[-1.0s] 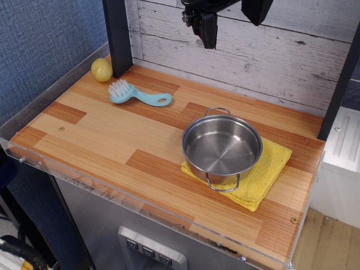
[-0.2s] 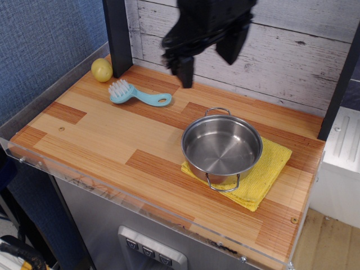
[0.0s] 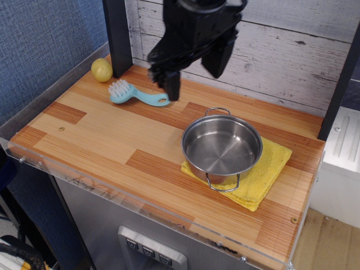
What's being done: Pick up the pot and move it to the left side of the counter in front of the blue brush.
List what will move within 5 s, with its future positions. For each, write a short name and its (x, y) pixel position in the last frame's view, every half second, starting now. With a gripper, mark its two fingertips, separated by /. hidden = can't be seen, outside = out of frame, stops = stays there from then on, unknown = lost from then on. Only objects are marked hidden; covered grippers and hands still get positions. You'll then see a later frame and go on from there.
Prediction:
steel pot: (222, 149) (222, 149) (222, 149) (221, 149) (220, 148) (219, 145) (227, 141) (234, 113) (175, 91) (117, 98) (94, 110)
black robot gripper: (174, 100)/(217, 78) (162, 125)/(205, 108) (159, 150)/(202, 138) (164, 163)/(202, 153) (171, 163)/(192, 159) (178, 161)/(191, 156) (190, 151)/(200, 147) (191, 120)/(202, 117) (130, 104)/(141, 100) (73, 114)/(85, 110) (56, 126)/(67, 121)

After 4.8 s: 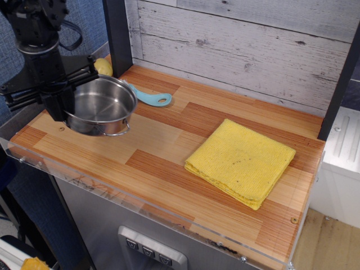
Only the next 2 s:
steel pot: (100, 105) (86, 117) (86, 119) (83, 119) (80, 120)
black robot gripper: (59, 121)/(71, 116) (50, 134)/(61, 129) (53, 140)/(64, 134) (47, 137)/(69, 127) (40, 135)/(75, 120)

